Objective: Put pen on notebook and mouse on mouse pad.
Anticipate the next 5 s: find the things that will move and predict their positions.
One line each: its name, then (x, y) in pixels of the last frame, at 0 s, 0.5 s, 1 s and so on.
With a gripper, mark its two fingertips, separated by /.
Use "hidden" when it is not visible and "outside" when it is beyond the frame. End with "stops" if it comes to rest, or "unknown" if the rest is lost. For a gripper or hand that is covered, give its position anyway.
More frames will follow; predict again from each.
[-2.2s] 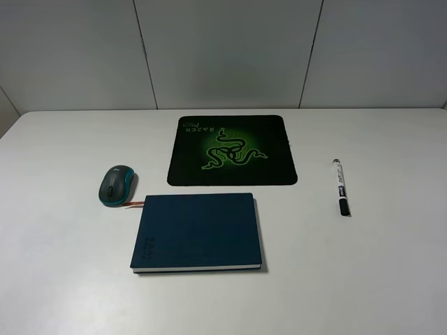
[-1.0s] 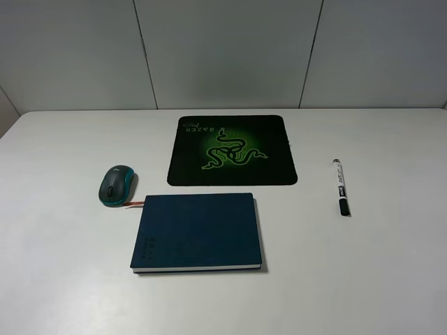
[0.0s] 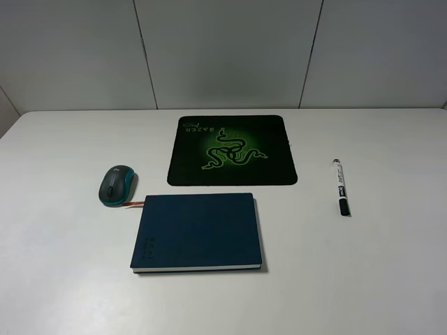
gray and teal computer mouse: (116, 186) (116, 186) (116, 186) (116, 186) (116, 186) (116, 186) (116, 186) (116, 186) (115, 186) (115, 186) (109, 168)
left gripper: outside outside (0, 138)/(32, 135) (26, 149)/(75, 147) (57, 166)/(116, 163) (77, 179)/(131, 177) (86, 186)/(138, 185) (91, 194)/(136, 194) (97, 195)/(130, 195) (98, 195)/(129, 195) (92, 178)/(123, 179)

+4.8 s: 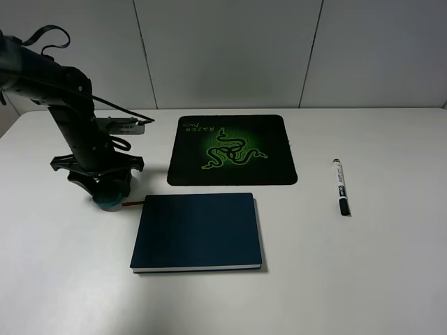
gray and teal computer mouse: (113, 186) (104, 150) (133, 120) (163, 125) (193, 129) (213, 135) (221, 142) (225, 147) stops
left gripper: (96, 196)/(126, 196) (87, 158)/(119, 159) (115, 125)/(147, 131) (147, 129)/(176, 135) (179, 133)/(205, 139) (200, 138)/(224, 144) (208, 144)/(231, 151) (210, 147)/(238, 154) (205, 144)/(245, 155) (203, 135)/(247, 146) (198, 119)/(244, 131)

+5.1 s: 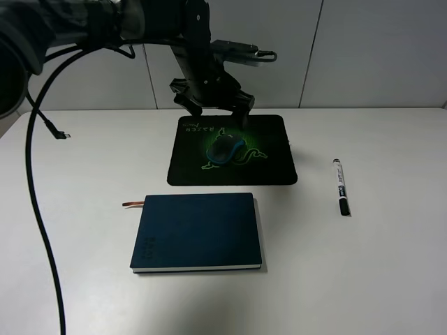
left gripper: (197, 117)/(243, 128) (171, 89)/(222, 106) (94, 95)/(129, 111) (4, 111)/(20, 123) outside outside outside outside outside outside outside

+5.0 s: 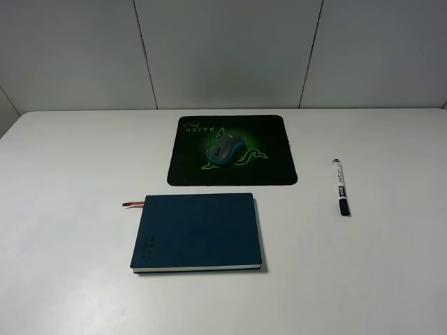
white marker pen with black cap: (341, 187) (341, 187) (341, 187) (341, 187) (341, 187) (341, 187) (341, 187) (341, 187) (341, 189) (344, 179) (349, 164)
right gripper: outside outside outside (325, 176)/(377, 167) (319, 187)/(369, 178) (320, 190)/(367, 185) (322, 193)/(363, 189) (326, 196)/(356, 193) (337, 198)/(344, 195) (340, 187)/(347, 186) (345, 172)/(353, 170)

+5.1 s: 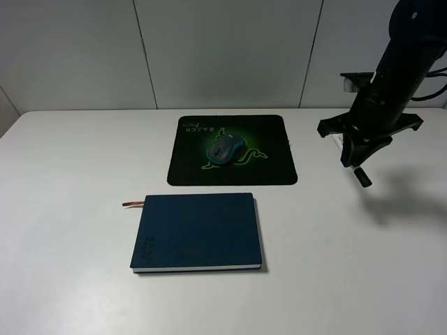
white marker pen with black cap: (351, 159) (312, 178) (250, 209) (215, 215) (196, 222) (193, 225) (198, 230) (197, 232) (198, 231) stops
right gripper: (346, 167)/(355, 165) (307, 184)/(315, 179) (253, 219)/(260, 212) (215, 224)/(222, 217) (193, 228)/(200, 221) (191, 232)/(198, 224) (196, 237)/(204, 228) (187, 251)/(214, 216) (181, 230)/(214, 193) (176, 209)/(214, 171) (170, 173)/(215, 133)

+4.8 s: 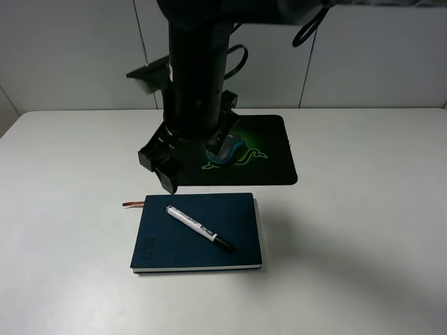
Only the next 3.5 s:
right gripper: (172, 194)/(214, 155) (219, 166)/(264, 117) (316, 173)/(359, 108) outside outside outside outside outside

